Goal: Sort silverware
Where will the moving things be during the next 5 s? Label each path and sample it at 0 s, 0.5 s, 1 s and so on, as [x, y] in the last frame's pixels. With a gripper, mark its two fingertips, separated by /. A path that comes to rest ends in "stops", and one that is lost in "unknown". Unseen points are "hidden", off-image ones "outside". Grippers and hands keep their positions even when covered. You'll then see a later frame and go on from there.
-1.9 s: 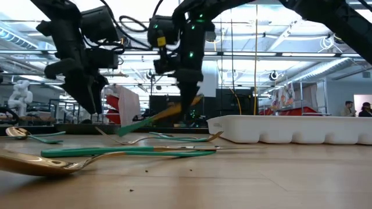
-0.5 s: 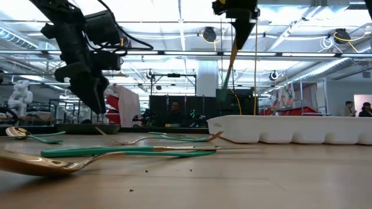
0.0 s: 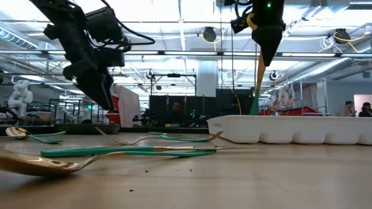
green-handled gold knife: [258, 85] [250, 86] [245, 89] [248, 99] [252, 109] [251, 114] hidden hidden hidden hidden hidden
robot's left gripper: [112, 110]/[108, 110] [123, 105]/[121, 103] [123, 104]/[121, 102] [124, 103]/[122, 100] [141, 66]/[141, 56] [141, 24]/[139, 10] [139, 20]/[137, 5] [139, 18]/[133, 3] [162, 84]/[157, 82] [164, 104]/[160, 105] [164, 125]/[157, 126]
robot's right gripper: [267, 66]/[267, 66] [252, 66]/[252, 66] [252, 72]/[252, 72] [259, 86]/[259, 86] [260, 102]/[260, 102] [261, 124]/[261, 124] [262, 124]/[262, 124] [257, 87]/[258, 87] [257, 41]/[261, 50] [265, 36]/[266, 46] [272, 29]/[272, 42]

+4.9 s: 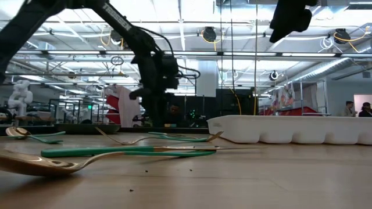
green-handled gold knife: [169, 135] [168, 135] [167, 134] [169, 126] [184, 101] [205, 82] [225, 74] [236, 87] [247, 98] [249, 106] [251, 112]
robot's left gripper: [164, 122]/[156, 123] [163, 135]/[156, 136] [159, 143]/[158, 143] [161, 131]/[160, 131] [169, 103]/[168, 103] [204, 79]/[203, 79] [223, 71]/[222, 72] [228, 91]/[228, 91] [242, 95]/[241, 96] [246, 105]/[245, 106] [250, 116]/[249, 117]
robot's right gripper: [271, 30]/[271, 42] [272, 29]/[272, 42] [271, 29]/[272, 42] [264, 30]/[266, 41] [269, 31]/[271, 41] [321, 9]/[321, 25] [330, 3]/[329, 21] outside/[334, 17] outside/[332, 15] outside/[330, 13] outside/[329, 11]

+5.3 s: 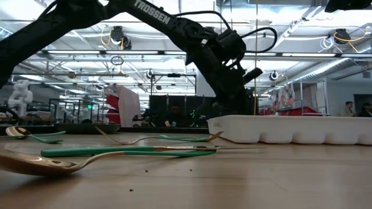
robot's left gripper: [250, 122]/[249, 123] [251, 119]/[249, 120] [251, 119]/[249, 120] [249, 120]/[246, 122] [248, 120]/[244, 122] [249, 119]/[246, 121] [247, 119]/[244, 122] [250, 117]/[247, 119] [257, 105]/[255, 108] [248, 106]/[246, 108] [187, 41]/[184, 39]
robot's right gripper: outside/[329, 11] outside/[328, 10] outside/[328, 9] outside/[328, 8] outside/[327, 5] [301, 29]/[305, 39] [294, 31]/[299, 44] [295, 32]/[299, 44] [282, 40]/[287, 49] [287, 36]/[292, 47] [287, 32]/[292, 44]

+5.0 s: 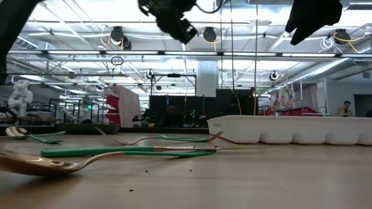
green-handled gold knife: [152, 150] [152, 150] [152, 150] [152, 150] [152, 150] [166, 149] [166, 143] [176, 89] [188, 75] [220, 52] [243, 76]
robot's left gripper: [187, 41]/[184, 39] outside outside outside outside outside outside outside outside outside outside
robot's right gripper: [287, 32]/[292, 44] [239, 47]/[244, 62] [172, 80]/[177, 92] [152, 105]/[156, 110] [143, 156]/[151, 150] [170, 179]/[170, 178] [159, 141]/[159, 141] [158, 90]/[158, 90] [172, 76]/[172, 76] [206, 55]/[206, 55] [249, 62]/[249, 62]

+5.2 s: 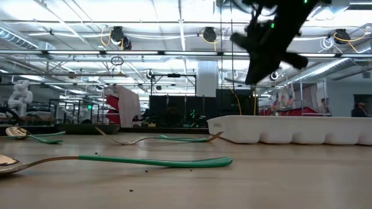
green-handled gold knife: [252, 86] [252, 96] [253, 107] [253, 117] hidden hidden hidden hidden hidden hidden hidden
robot's left gripper: outside outside outside outside outside outside [101, 8]/[99, 5] [69, 75]/[70, 74] [12, 94]/[16, 93] outside outside
robot's right gripper: [248, 82]/[248, 82] [248, 104]/[248, 104] [244, 109]/[244, 109] [253, 117]/[253, 117] [254, 128]/[255, 128] [249, 128]/[258, 130] [231, 61]/[243, 68] [262, 9]/[269, 19] [270, 6]/[274, 15] [271, 4]/[275, 15] [271, 2]/[275, 14]

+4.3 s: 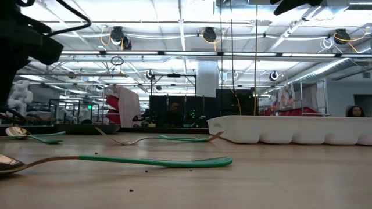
green-handled gold utensil: [16, 136] [16, 136] [15, 136] [11, 135] [13, 127] [74, 73] [163, 52] [220, 53] [251, 64] [263, 82] [275, 99]
robot's left gripper: outside outside outside outside outside [77, 76]/[78, 76] [167, 54]/[167, 54] [227, 57]/[227, 57] [265, 56]/[265, 56] [272, 83]/[272, 83] [276, 102]/[276, 102]
robot's right gripper: [271, 4]/[275, 14] [271, 3]/[275, 15] [271, 2]/[275, 14] outside/[273, 12] outside/[274, 10] [293, 9]/[297, 20] [305, 16]/[309, 25] [310, 15]/[314, 25] [306, 14]/[310, 23] [304, 12]/[308, 22] [301, 12]/[307, 21]

